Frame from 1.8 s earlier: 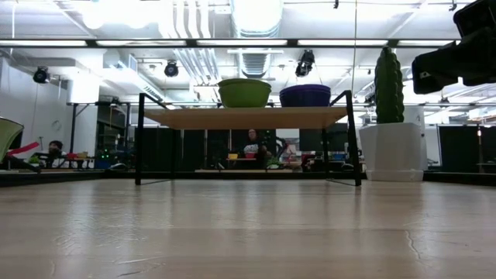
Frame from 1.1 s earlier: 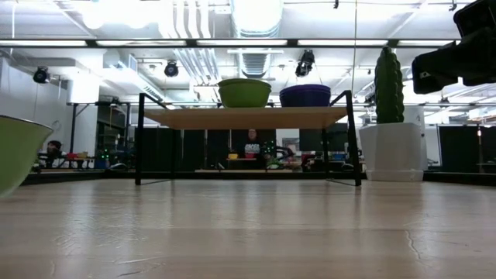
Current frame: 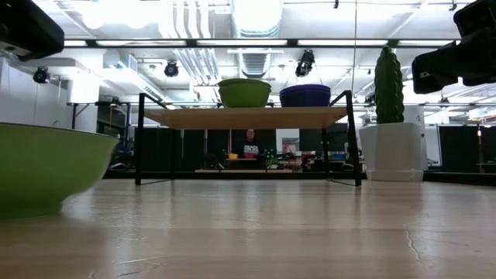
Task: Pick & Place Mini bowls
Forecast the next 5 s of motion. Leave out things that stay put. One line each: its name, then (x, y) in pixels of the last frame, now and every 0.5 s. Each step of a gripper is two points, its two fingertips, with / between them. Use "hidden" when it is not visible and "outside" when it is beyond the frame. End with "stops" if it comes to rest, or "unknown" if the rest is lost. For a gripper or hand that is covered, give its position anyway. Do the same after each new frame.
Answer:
green mini bowl: (33, 169) (39, 167) (43, 153) (80, 105) (158, 55) (223, 20) (235, 40) (241, 55) (243, 69) (242, 78) (244, 82)
robot's left gripper: outside outside outside (30, 48)/(29, 48) outside outside (243, 16)/(243, 16) (246, 39)/(246, 39) (247, 56)/(247, 56) (248, 61)/(248, 61) (248, 66)/(248, 66)

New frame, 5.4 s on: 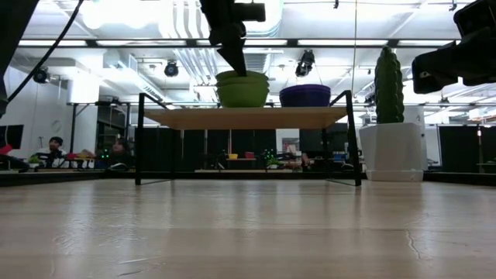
robot's left gripper: (247, 71)/(247, 71) (248, 69)/(248, 70) (246, 68)/(247, 69) (245, 66)/(246, 67) (243, 69)/(244, 70) (241, 69)/(242, 70) (236, 68)/(239, 70) (237, 50)/(240, 51) (242, 44)/(243, 43) (223, 42)/(223, 42) (171, 21)/(171, 21)

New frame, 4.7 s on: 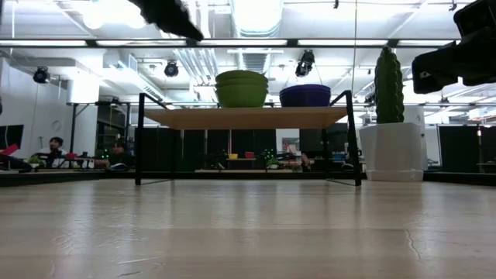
robot's left gripper: (206, 28)/(206, 28) (149, 10)/(149, 10) (112, 9)/(112, 9) (100, 30)/(100, 30) (113, 63)/(113, 63) stops

